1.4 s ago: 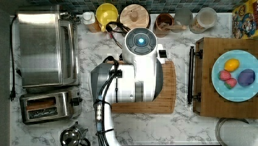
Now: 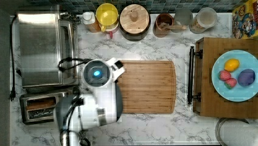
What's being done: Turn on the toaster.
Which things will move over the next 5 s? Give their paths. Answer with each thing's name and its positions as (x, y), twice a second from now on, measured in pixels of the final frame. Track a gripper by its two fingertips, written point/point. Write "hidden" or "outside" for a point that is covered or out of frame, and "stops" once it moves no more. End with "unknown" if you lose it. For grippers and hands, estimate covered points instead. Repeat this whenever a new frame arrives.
gripper: (104, 83)/(100, 83) (86, 92)/(82, 93) (83, 98)/(79, 99) (79, 106)/(75, 107) (77, 102)/(74, 103) (78, 102)/(75, 103) (79, 102)/(76, 103) (81, 100)/(78, 100) stops

